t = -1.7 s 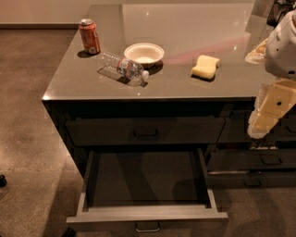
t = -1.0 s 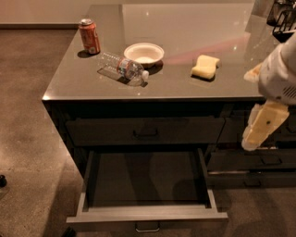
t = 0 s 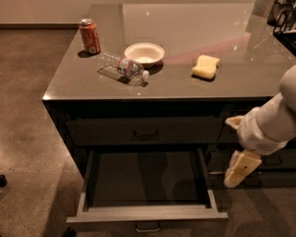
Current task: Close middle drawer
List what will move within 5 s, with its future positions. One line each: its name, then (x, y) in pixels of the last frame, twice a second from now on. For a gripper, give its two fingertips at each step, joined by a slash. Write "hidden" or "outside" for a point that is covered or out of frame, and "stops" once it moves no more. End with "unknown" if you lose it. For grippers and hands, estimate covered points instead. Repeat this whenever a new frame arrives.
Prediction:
dark gray drawer with metal handle: (147, 189) (147, 189) (147, 189) (147, 189) (147, 189) (147, 189) (147, 189) (147, 189) (147, 188) (147, 185) (146, 179)
robot gripper: (226, 121)/(229, 185) (211, 148)/(215, 210) (204, 160)/(208, 220) (199, 165)/(204, 224) (187, 175)/(197, 232) (181, 183)/(191, 234) (176, 192)/(185, 235) (171, 196)/(180, 235) (167, 190)/(175, 230) (164, 183)/(171, 223) (164, 174)/(169, 212)

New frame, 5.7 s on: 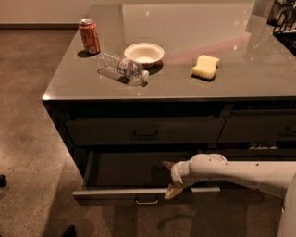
dark gray drawer with metal handle: (146, 172) (146, 169) (146, 168) (146, 168) (146, 168) (146, 168) (146, 168) (146, 168) (146, 164) (146, 159) (146, 154)
robot gripper: (163, 163)/(166, 198) (165, 158)/(167, 192) (168, 156)/(169, 191) (177, 176)/(180, 206) (184, 206)/(184, 209) (181, 206)/(182, 210) (179, 207)/(179, 211) (174, 207)/(175, 210) (172, 201)/(173, 204) (170, 193)/(170, 196) (167, 185)/(168, 188)

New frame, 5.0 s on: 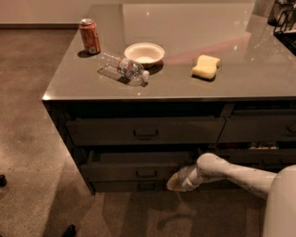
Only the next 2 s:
robot gripper: (167, 185)/(168, 188) (168, 181)/(169, 184) (168, 178)/(169, 181) (168, 174)/(169, 177) (168, 169)/(169, 172)

